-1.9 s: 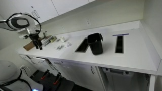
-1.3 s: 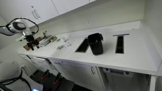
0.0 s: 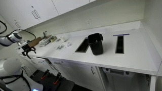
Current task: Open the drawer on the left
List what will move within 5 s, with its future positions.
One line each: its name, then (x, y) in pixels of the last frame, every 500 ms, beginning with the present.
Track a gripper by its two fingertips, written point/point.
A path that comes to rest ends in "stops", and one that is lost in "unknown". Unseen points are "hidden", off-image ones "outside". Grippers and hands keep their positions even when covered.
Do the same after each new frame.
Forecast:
gripper: (36, 54)/(30, 57) (33, 58)/(28, 63) (29, 59)/(25, 65) (30, 59)/(27, 65) (32, 62)/(31, 68) (34, 61)/(36, 66) (37, 61)/(39, 65) (37, 61)/(39, 65) (37, 62)/(40, 65) (37, 60)/(40, 64) (37, 60)/(41, 63)

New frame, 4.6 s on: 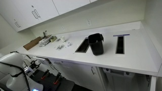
white drawer with wooden interior: (41, 61) (41, 61) (41, 61) (41, 61) (41, 61) (40, 62) (38, 63) (37, 64) (35, 65) stops
gripper: (37, 60)/(40, 63) (37, 60)/(41, 63) (39, 60)/(41, 63) (40, 60)/(42, 62) (41, 62)/(42, 62) (40, 63)/(40, 64) (35, 67)/(36, 68) (31, 71)/(32, 71) (29, 73)/(29, 74) (25, 73)/(26, 76) (21, 76)/(21, 81)

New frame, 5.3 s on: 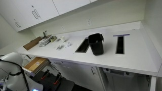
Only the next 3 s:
gripper: (19, 76)/(18, 82) (17, 74)/(15, 80) (20, 70)/(19, 75) (19, 69)/(17, 75) (16, 64)/(12, 69) (13, 62)/(8, 66) (11, 59)/(7, 63)

